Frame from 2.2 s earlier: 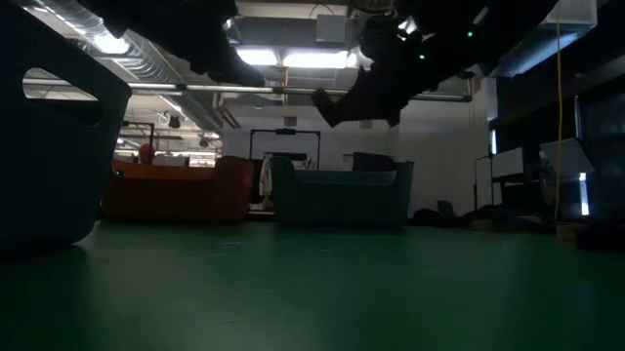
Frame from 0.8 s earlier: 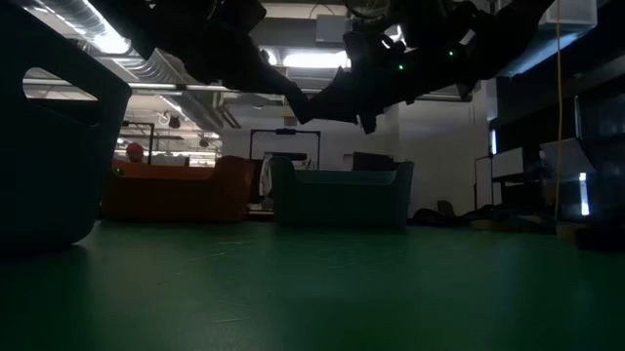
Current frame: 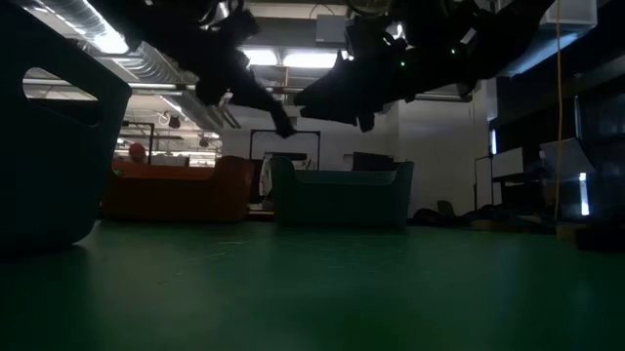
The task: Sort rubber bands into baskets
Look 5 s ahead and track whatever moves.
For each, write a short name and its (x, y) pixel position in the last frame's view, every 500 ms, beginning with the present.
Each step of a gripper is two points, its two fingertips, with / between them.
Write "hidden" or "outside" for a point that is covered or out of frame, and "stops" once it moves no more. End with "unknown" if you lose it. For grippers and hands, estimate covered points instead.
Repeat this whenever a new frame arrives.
small dark rubber band: (280, 119) (236, 131) hidden hidden hidden hidden hidden hidden hidden hidden hidden
long tan rubber band: (582, 233) (582, 233) (582, 233) (582, 233) (582, 233) (582, 233) (582, 233) (582, 233) (582, 233) (541, 218) (420, 178)
robot's left gripper: (280, 111)/(280, 112) (240, 126)/(240, 126) (195, 149)/(197, 151) (202, 143)/(208, 148) (215, 130)/(219, 135) (215, 130)/(219, 135) (217, 129)/(221, 133) (217, 129)/(221, 134) (217, 129)/(221, 134) (218, 128)/(222, 133) (230, 113)/(232, 117)
robot's right gripper: (296, 90)/(302, 103) (298, 96)/(304, 109) (299, 99)/(305, 112) (298, 97)/(305, 110) (329, 84)/(333, 96) (443, 99)/(444, 113) (552, 164)/(557, 169) (577, 206)/(583, 203) (572, 232)/(573, 226) (516, 199)/(516, 199) (375, 125)/(375, 125)

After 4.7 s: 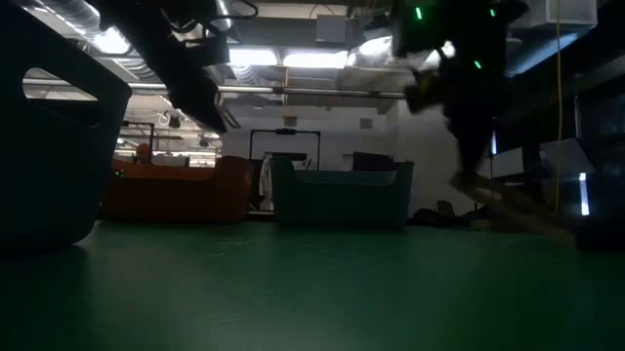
long tan rubber band: (514, 208) (357, 158) (275, 91) (237, 68) (235, 61) (234, 58) hidden hidden hidden hidden hidden
robot's left gripper: (223, 125)/(226, 130) (238, 103)/(240, 104) (250, 73)/(249, 67) (254, 62)/(249, 48) (262, 49)/(258, 37) (251, 32)/(251, 31) outside outside outside (22, 105)/outside (132, 35)/(101, 9)
robot's right gripper: (460, 168)/(460, 168) (337, 97)/(337, 98) (280, 1)/(280, 2) outside outside outside outside outside outside outside outside/(313, 5)

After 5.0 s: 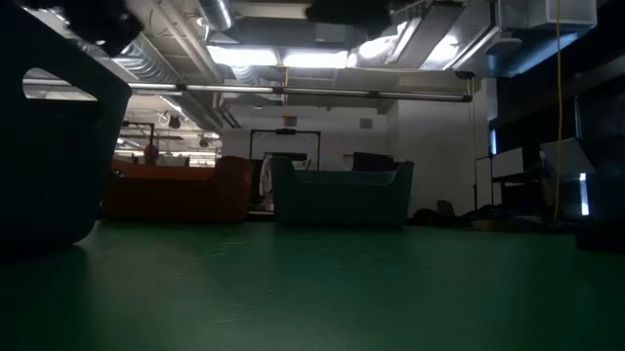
wide black rubber band: (603, 239) (603, 239) (603, 239) (603, 239) (603, 239) (590, 234) (538, 210) (452, 144) (401, 105) (390, 124) (388, 132)
robot's left gripper: (132, 35)/(101, 9) (217, 9)/outside (244, 48)/(239, 42) (245, 48)/(240, 42) (245, 48)/(240, 42) (245, 48)/(240, 42) (245, 48)/(240, 41) (245, 48)/(240, 41) (249, 52)/(246, 45) (223, 73)/(229, 72) (192, 114)/(199, 116)
robot's right gripper: outside/(313, 5) (409, 56)/(412, 63) (483, 133)/(484, 137) (583, 191)/(574, 192) (606, 223)/(597, 221) (610, 244)/(604, 243) (535, 216)/(534, 217) (435, 130)/(435, 131) (385, 83)/(385, 84) (380, 118)/(380, 118) (381, 128)/(381, 128)

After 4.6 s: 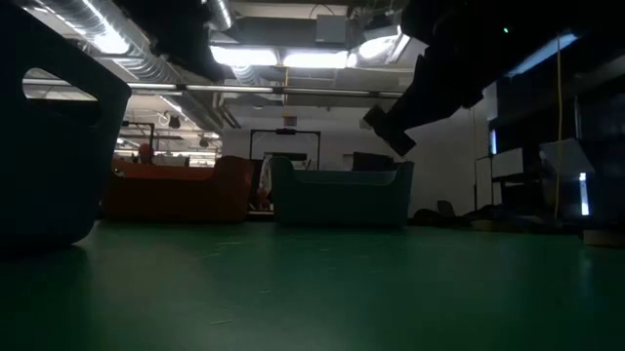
wide black rubber band: (390, 131) (388, 133) (387, 135) (387, 135) (385, 132) (371, 110) (336, 39) (324, 20) (318, 13) (311, 7) (311, 5)
robot's left gripper: (216, 82)/(223, 82) (189, 121)/(197, 122) (172, 161)/(181, 164) (172, 166)/(180, 169) (187, 149)/(194, 151) (218, 106)/(224, 103) (264, 58)/(263, 47) (288, 52)/(284, 43) (302, 35)/(299, 22) (303, 27)/(298, 12) (318, 33)/(314, 17)
robot's right gripper: (380, 123)/(380, 123) (380, 128)/(380, 128) (378, 126)/(378, 127) (378, 126)/(378, 126) (378, 126)/(378, 126) (358, 94)/(358, 95) (324, 18)/(324, 20) outside outside outside outside

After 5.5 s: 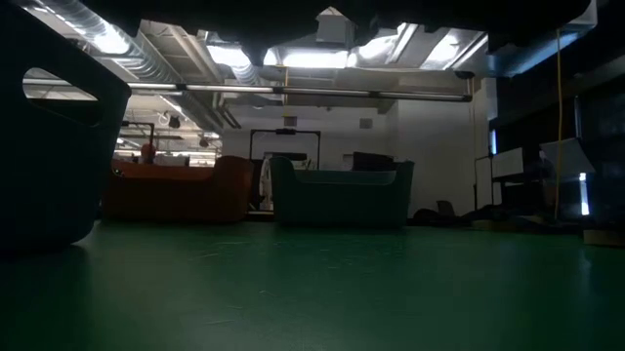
robot's left gripper: (317, 23)/(314, 13) (316, 18)/(312, 7) (319, 7)/outside outside outside (312, 6)/(312, 6) (306, 34)/(304, 33) (290, 30)/(281, 20) (284, 15)/(274, 3) (283, 3)/outside outside

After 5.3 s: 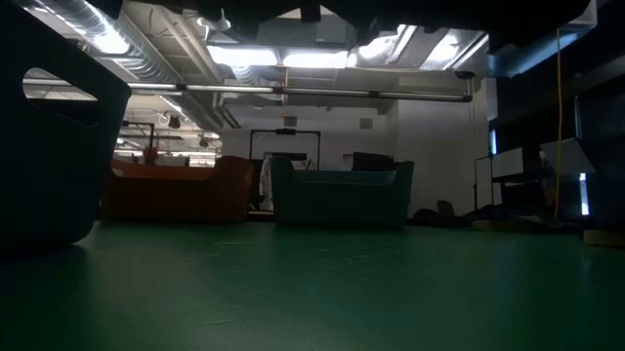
wide black rubber band: (311, 6) (311, 3) (311, 2) (300, 4) (289, 7) (278, 9) (244, 51) (209, 94) hidden hidden hidden
robot's left gripper: outside outside outside outside outside (281, 12)/(281, 12) (231, 47)/(232, 46) (203, 105)/(205, 105) (183, 125)/(190, 129) (195, 104)/(202, 105) (218, 81)/(223, 79)
robot's right gripper: outside outside outside outside outside outside outside outside/(302, 13) (301, 1)/(302, 18) stops

